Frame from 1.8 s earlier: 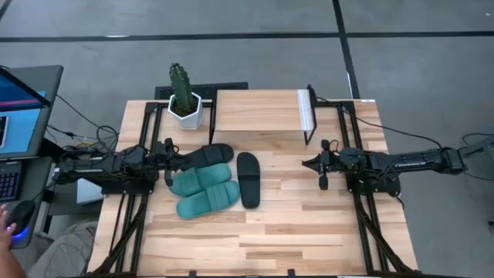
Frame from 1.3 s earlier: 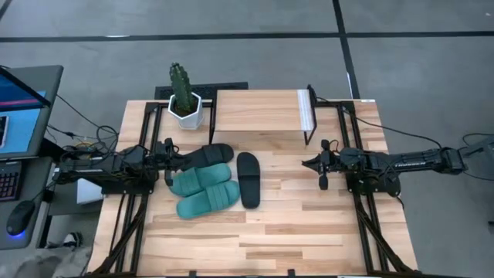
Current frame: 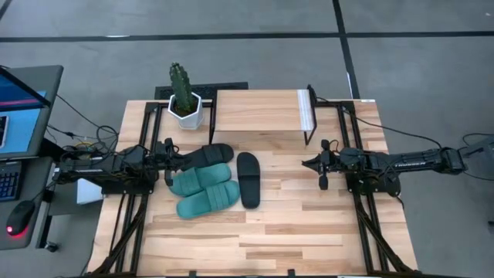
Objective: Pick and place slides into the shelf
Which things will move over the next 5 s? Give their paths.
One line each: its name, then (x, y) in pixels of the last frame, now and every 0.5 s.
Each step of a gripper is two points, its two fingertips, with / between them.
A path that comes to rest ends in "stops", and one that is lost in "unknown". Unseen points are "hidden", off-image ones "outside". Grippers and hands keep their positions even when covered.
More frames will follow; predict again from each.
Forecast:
robot's left gripper: (194, 159)/(194, 159) (194, 159)/(194, 159) (194, 159)/(194, 159) (194, 164)/(194, 164) (174, 153)/(174, 153) (184, 156)/(184, 156) (202, 168)/(202, 168) (216, 160)/(216, 160) (222, 146)/(222, 146) (211, 146)/(211, 147) (209, 151)/(209, 152)

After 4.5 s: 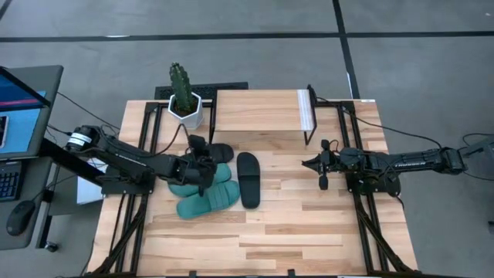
robot's left gripper: (211, 146)/(211, 147) (209, 151)/(209, 152) (187, 152)/(187, 153) (183, 153)/(183, 154) (182, 155)/(182, 156) (210, 158)/(210, 158) (209, 155)/(207, 157) stops

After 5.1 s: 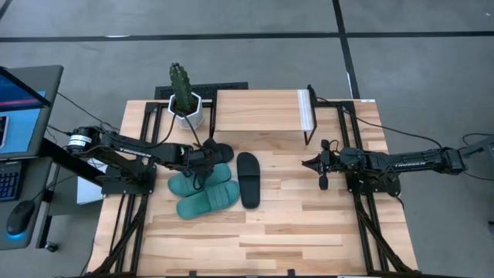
black slide sandal: (206, 157) (206, 157) (206, 157) (206, 157) (207, 156) (206, 158) (206, 158) (206, 156) (224, 152) (223, 118) (217, 75)
robot's left gripper: (212, 153)/(207, 158) (213, 156)/(208, 161) (211, 154)/(206, 159) (212, 151)/(207, 156) (209, 155)/(209, 155) (209, 158)/(209, 158) (209, 156)/(209, 156) (209, 154)/(209, 154) (223, 151)/(223, 151) (223, 101)/(223, 101) (213, 67)/(213, 67)

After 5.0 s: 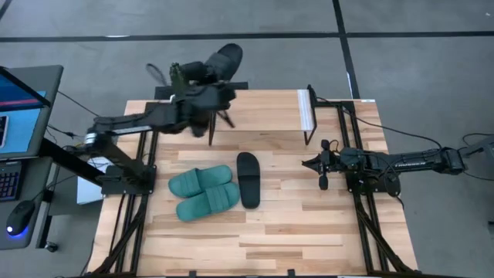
black slide sandal: (216, 73) (239, 84) (242, 95) (233, 106) (228, 106) (224, 95) (230, 94) (233, 103) (234, 102) (232, 101) (232, 106)
robot's left gripper: (215, 67)/(215, 67) (248, 71)/(248, 71) (242, 75)/(242, 75) (229, 94)/(229, 94) (229, 94)/(229, 94) (222, 80)/(222, 80) (228, 79)/(228, 79) (233, 94)/(233, 94) (231, 89)/(231, 89) (229, 89)/(229, 89) (228, 96)/(228, 96)

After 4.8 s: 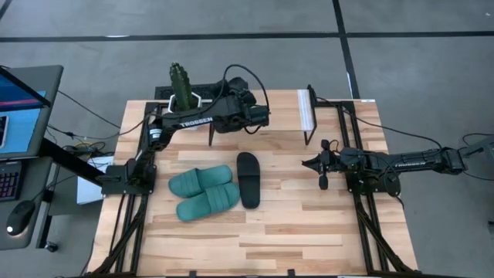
robot's left gripper: (228, 94)/(228, 94) (228, 96)/(228, 96) (226, 97)/(227, 98) (226, 96)/(228, 99) (227, 96)/(231, 102) (228, 101)/(231, 108) (227, 100)/(228, 108) (226, 96)/(224, 104) (222, 108)/(222, 114) (226, 117)/(226, 121) (229, 114)/(228, 117)

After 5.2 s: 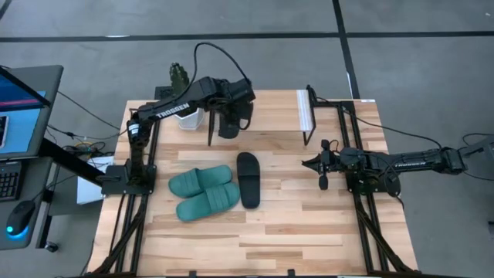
black slide sandal: (229, 113) (228, 113) (228, 113) (226, 113) (218, 112) stops
robot's left gripper: (238, 115)/(237, 118) (251, 108)/(251, 108) (250, 105)/(250, 105) (233, 102)/(233, 102) (231, 99)/(231, 99) (237, 125)/(237, 125) (247, 111)/(247, 111) (225, 111)/(225, 111) (205, 134)/(205, 134) (193, 143)/(193, 143) (189, 150)/(189, 150)
robot's right gripper: (302, 164)/(302, 164) (302, 164)/(302, 164) (302, 164)/(302, 164) (302, 164)/(302, 164) (302, 164)/(302, 164) (302, 164)/(302, 164) (302, 164)/(302, 164) (302, 164)/(302, 164) (302, 164)/(302, 164) (302, 154)/(302, 154) (308, 134)/(308, 134)

